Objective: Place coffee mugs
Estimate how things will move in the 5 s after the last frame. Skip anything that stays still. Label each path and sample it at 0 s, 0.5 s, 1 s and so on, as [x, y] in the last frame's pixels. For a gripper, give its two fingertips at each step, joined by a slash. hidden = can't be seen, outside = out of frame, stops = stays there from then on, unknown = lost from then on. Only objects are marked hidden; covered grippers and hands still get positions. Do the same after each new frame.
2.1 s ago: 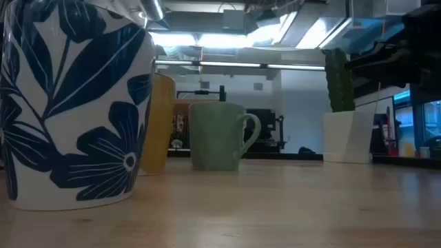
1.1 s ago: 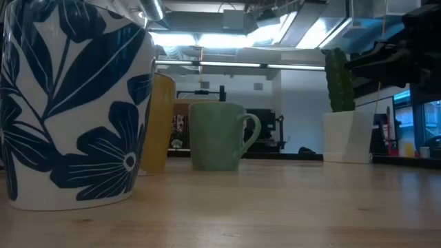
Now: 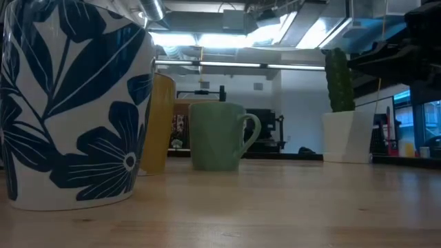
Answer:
left gripper: outside outside outside outside outside [86, 93]/[69, 93] [94, 101]/[80, 101] [103, 110]/[94, 110] [118, 98]/[112, 98] [137, 73]/[131, 72] [156, 47]/[151, 45]
right gripper: [347, 63]/[352, 65] [347, 65]/[353, 67] [346, 68]/[352, 70] [344, 71]/[350, 72] stops

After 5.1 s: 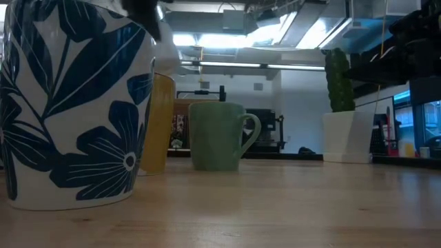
white mug: [156, 50] [170, 65] [185, 79] [194, 85] [199, 86] [204, 86] stops
left gripper: [160, 42]/[155, 40] [175, 61]/[170, 58] [189, 79]/[185, 76] [199, 81]/[194, 77] [205, 72]/[198, 67] [212, 63]/[203, 56] [204, 64]/[197, 61] [199, 83]/[196, 79] [184, 66]/[179, 62] [138, 59]/[127, 57] [121, 71]/[103, 69]

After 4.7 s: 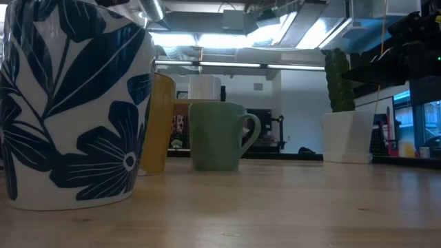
yellow mug: [143, 123] [143, 123] [143, 123] [132, 113] [130, 76] hidden hidden hidden hidden hidden hidden
left gripper: [117, 59]/[103, 56] [124, 79]/[103, 77] [131, 103]/[123, 102] [123, 95]/[117, 94] [125, 63]/[120, 61] [116, 59]/[111, 58] [111, 68]/[106, 67] [113, 73]/[108, 72] [115, 71]/[109, 70] [120, 61]/[110, 59] [134, 71]/[126, 69]

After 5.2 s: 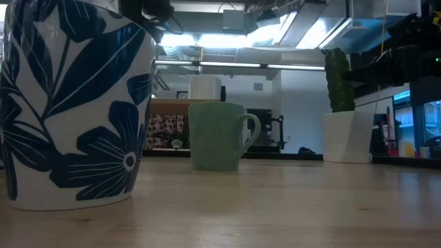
left gripper: [141, 77]/[134, 76] [138, 79]/[132, 77] [133, 71]/[125, 69] [127, 62]/[119, 61] [99, 68]/[86, 66] [78, 79]/[61, 77] [85, 103]/[69, 102] [82, 101]/[71, 100] [87, 96]/[80, 94] [124, 74]/[118, 72] [146, 64]/[141, 62]

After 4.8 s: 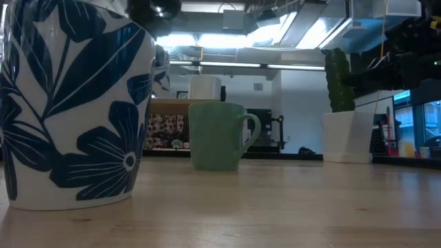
blue and white floral mug: [150, 70] [149, 76] [150, 80] [151, 80] [153, 81] [145, 79] [145, 80] stops
left gripper: [146, 61]/[141, 59] [146, 69]/[141, 67] [147, 75]/[142, 73] [148, 75]/[144, 73] [150, 76]/[145, 74] [144, 74]/[139, 72] [143, 74]/[139, 72] [149, 75]/[141, 73] [161, 55]/[152, 50] [138, 52]/[129, 48] [116, 63]/[108, 62]
right gripper: [340, 81]/[347, 81] [340, 63]/[346, 64] [340, 52]/[346, 54] [340, 54]/[346, 56] [340, 56]/[346, 57] [340, 56]/[347, 58] [340, 56]/[347, 58] [340, 57]/[347, 59] [342, 62]/[348, 63] [342, 66]/[348, 68] [342, 68]/[348, 69]

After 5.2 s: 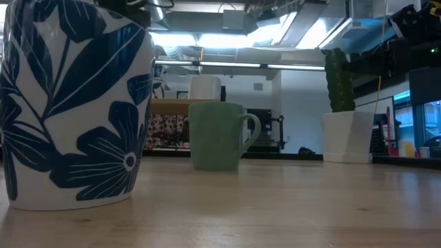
left gripper: [114, 69]/[107, 68] [128, 78]/[122, 76] [137, 80]/[132, 78] [139, 81]/[134, 79] [140, 81]/[135, 79] [109, 65]/[104, 63] outside outside outside outside outside

